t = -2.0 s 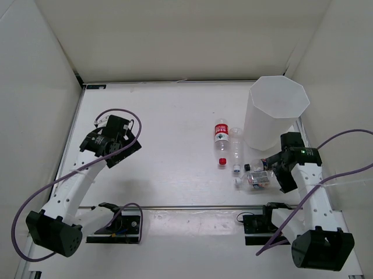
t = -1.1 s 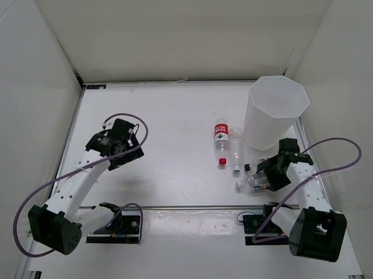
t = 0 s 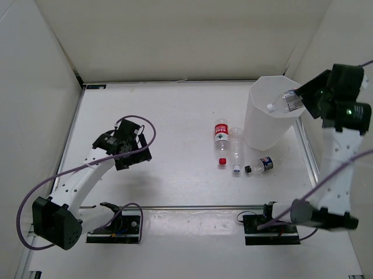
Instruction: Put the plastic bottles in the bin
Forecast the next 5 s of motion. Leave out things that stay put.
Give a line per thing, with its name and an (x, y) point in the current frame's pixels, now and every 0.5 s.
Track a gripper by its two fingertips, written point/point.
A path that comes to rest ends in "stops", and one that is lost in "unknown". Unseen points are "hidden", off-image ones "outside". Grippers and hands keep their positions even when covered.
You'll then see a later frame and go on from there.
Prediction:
small bottle with black cap: (262, 165) (262, 165) (262, 165) (262, 165) (262, 165) (262, 165) (263, 170) (268, 159) (296, 98) hidden hidden
robot's left gripper: (128, 166)/(148, 159) (145, 152)/(165, 146) (195, 134)/(212, 131) (204, 126)/(220, 121) (178, 128)/(197, 123) (154, 125)/(173, 117) (153, 134)/(171, 126) (153, 136)/(171, 129) (160, 137)/(178, 129) (179, 134)/(195, 126) (209, 130)/(225, 129)
robot's right gripper: (297, 91)/(307, 105) (298, 76)/(314, 96) (273, 98)/(288, 117) (275, 104)/(291, 122) (275, 137)/(285, 159) (261, 165)/(269, 185) (261, 162)/(269, 178) (265, 154)/(271, 167) (297, 82)/(305, 96) (271, 75)/(288, 92) (282, 89)/(299, 107)

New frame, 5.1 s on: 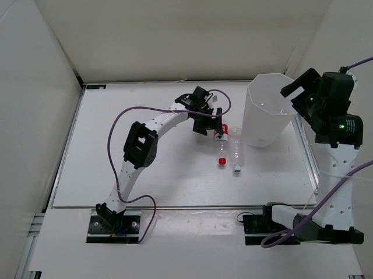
bottle with red label and cap: (221, 141) (222, 141) (221, 142) (217, 117) (228, 48) (259, 90) hidden hidden hidden hidden hidden
clear unlabelled bottle: (236, 149) (238, 149) (239, 150) (236, 151) (226, 152) (215, 153) (210, 153) (212, 153) (219, 152) (226, 152) (229, 152)
robot's left gripper: (207, 134)/(223, 133) (209, 138)/(224, 137) (217, 138)/(230, 136) (196, 130)/(207, 125) (220, 44)/(233, 45) (259, 75)/(275, 79) (176, 78)/(195, 79) (177, 135)/(193, 132) (191, 140)/(206, 137) (211, 140)/(226, 139) (223, 139)/(236, 137)
robot's right gripper: (284, 89)/(301, 107) (292, 99)/(309, 118) (290, 106)/(308, 124) (286, 114)/(303, 132) (289, 113)/(304, 133) (297, 114)/(313, 135) (287, 121)/(302, 141) (277, 118)/(291, 137) (276, 118)/(292, 136) (280, 120)/(297, 137) (282, 122)/(300, 138)

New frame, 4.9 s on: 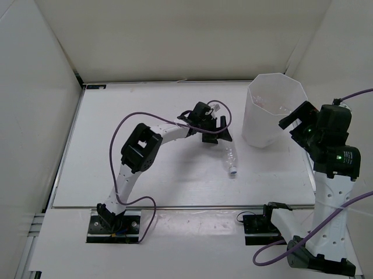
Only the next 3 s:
clear unlabelled bottle: (229, 151) (229, 153) (228, 160) (218, 121) (249, 73) (264, 64) (269, 68)
robot's left gripper: (218, 142)/(232, 140) (230, 144)/(241, 142) (230, 153)/(237, 151) (206, 99)/(212, 96) (240, 42)/(248, 44) (255, 53)/(264, 56) (264, 75)/(280, 83)
robot's right gripper: (282, 121)/(300, 138) (282, 125)/(302, 141) (282, 127)/(301, 144) (278, 129)/(295, 146) (284, 121)/(301, 140) (291, 125)/(309, 145) (285, 125)/(302, 144)

